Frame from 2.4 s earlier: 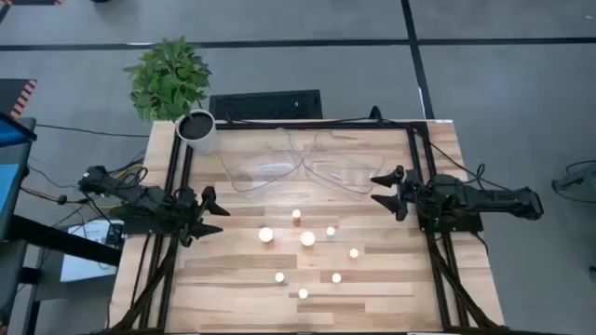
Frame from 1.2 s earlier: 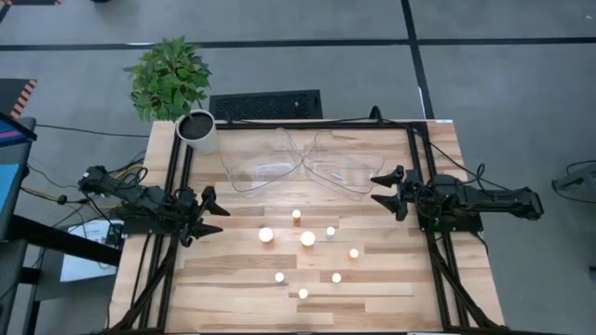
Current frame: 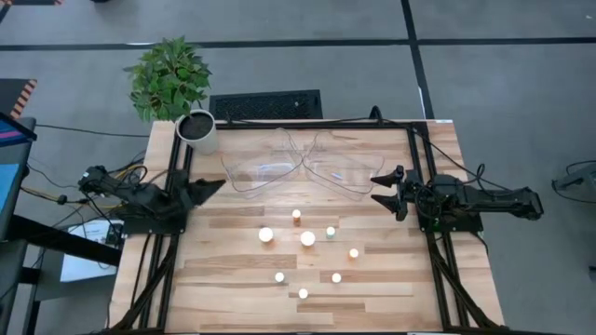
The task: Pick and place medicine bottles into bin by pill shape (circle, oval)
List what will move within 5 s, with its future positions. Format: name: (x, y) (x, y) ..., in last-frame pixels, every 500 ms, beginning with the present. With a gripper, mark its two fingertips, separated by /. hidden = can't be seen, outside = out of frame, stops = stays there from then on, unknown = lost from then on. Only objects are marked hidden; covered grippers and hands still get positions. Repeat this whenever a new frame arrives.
large orange pill bottle: (266, 236) (266, 236) (266, 236) (266, 236) (266, 236) hidden hidden (281, 185) (276, 147) hidden hidden
robot's left gripper: (226, 181)/(223, 185) (207, 158)/(198, 164) (245, 192)/(251, 210) (269, 222)/(272, 243) (267, 222)/(270, 242) (266, 228)/(268, 242) (267, 229)/(268, 241) (276, 190)/(282, 203) (267, 133)/(275, 143) (276, 145)/(283, 154) (271, 148)/(278, 156)
robot's right gripper: (371, 196)/(371, 180) (373, 190)/(370, 182) (392, 173)/(386, 162) (389, 173)/(384, 162) (388, 175)/(384, 163) (388, 175)/(384, 164) (387, 176)/(383, 165) stops

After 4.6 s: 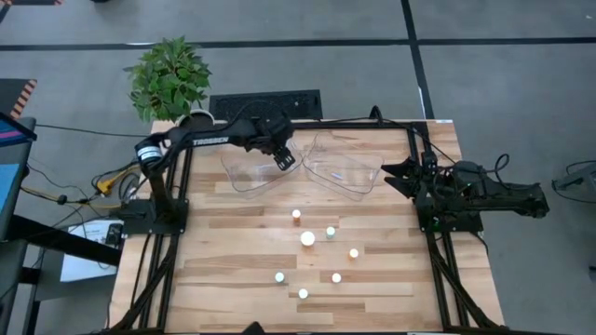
slim orange pill bottle: (296, 218) (296, 218) (296, 218) (296, 218) (296, 218) (296, 218) (296, 218) (296, 218) (296, 218) (296, 218) (293, 182)
robot's left gripper: (277, 143)/(284, 152) (272, 149)/(280, 156) (272, 147)/(280, 155) (275, 145)/(285, 157) (285, 147)/(292, 162) (305, 185)/(308, 204) (296, 199)/(300, 215) (296, 203)/(299, 220) (296, 206)/(299, 221) (297, 210)/(298, 217) (301, 208)/(303, 214)

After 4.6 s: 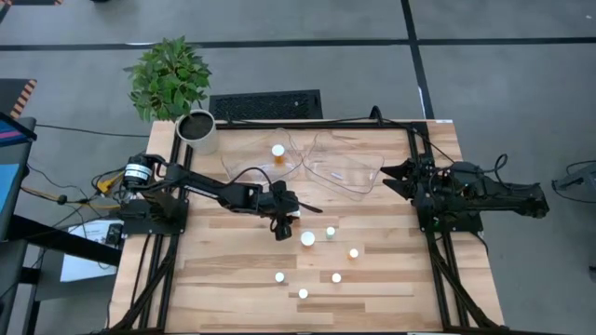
slim orange pill bottle: (296, 218) (292, 173) (288, 128) (205, 157) (248, 200) (275, 163) (259, 139) hidden hidden hidden hidden
robot's left gripper: (297, 211)/(298, 217) (302, 201)/(304, 207) (289, 122)/(291, 128) (200, 139)/(188, 151) (247, 189)/(238, 199) (267, 168)/(263, 177) (243, 125)/(249, 127) (271, 149)/(276, 154) (259, 152)/(264, 156) stops

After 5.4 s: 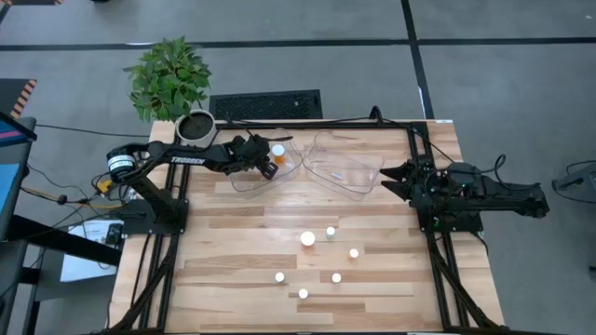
large orange pill bottle: (307, 240) (307, 240) (307, 240) (307, 240) (307, 240) (307, 240) (307, 240) (307, 240) (308, 227) (309, 206) (310, 185)
robot's left gripper: (262, 153)/(267, 157) (259, 151)/(269, 159) (259, 145)/(269, 154) (287, 177)/(290, 192) (303, 208)/(305, 229) (315, 223)/(315, 244) (310, 228)/(309, 249) (308, 230)/(307, 247) (308, 231)/(307, 246) (308, 230)/(309, 242) (307, 182)/(309, 189)

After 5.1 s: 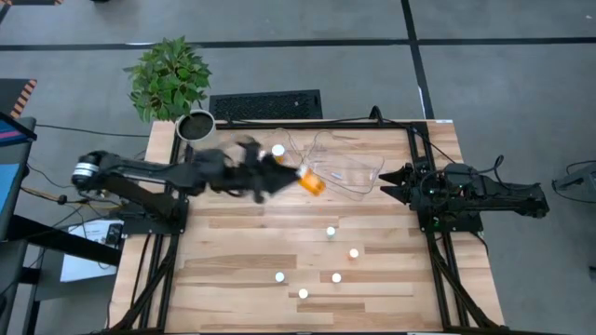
large orange pill bottle: (310, 181) (297, 175) (284, 170) hidden hidden hidden hidden hidden hidden (253, 169) (253, 169)
robot's left gripper: (300, 169)/(299, 175) (243, 142)/(229, 153) (274, 159)/(276, 168) (249, 157)/(258, 165) (243, 156)/(252, 163) (245, 159)/(254, 166) (243, 158)/(252, 165) (243, 157)/(253, 163) (246, 159)/(256, 166) stops

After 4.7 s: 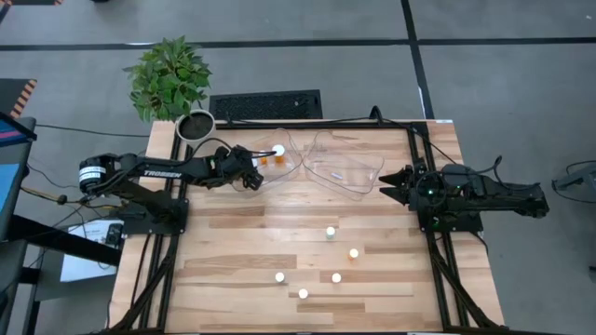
robot's left gripper: (246, 160)/(256, 167) (246, 160)/(258, 169) (256, 158)/(267, 169) (282, 205)/(286, 222) (284, 254)/(287, 275) (283, 263)/(285, 282) (282, 261)/(284, 281) (282, 265)/(284, 284) (281, 266)/(282, 284) (281, 267)/(282, 280) (281, 272)/(281, 279)

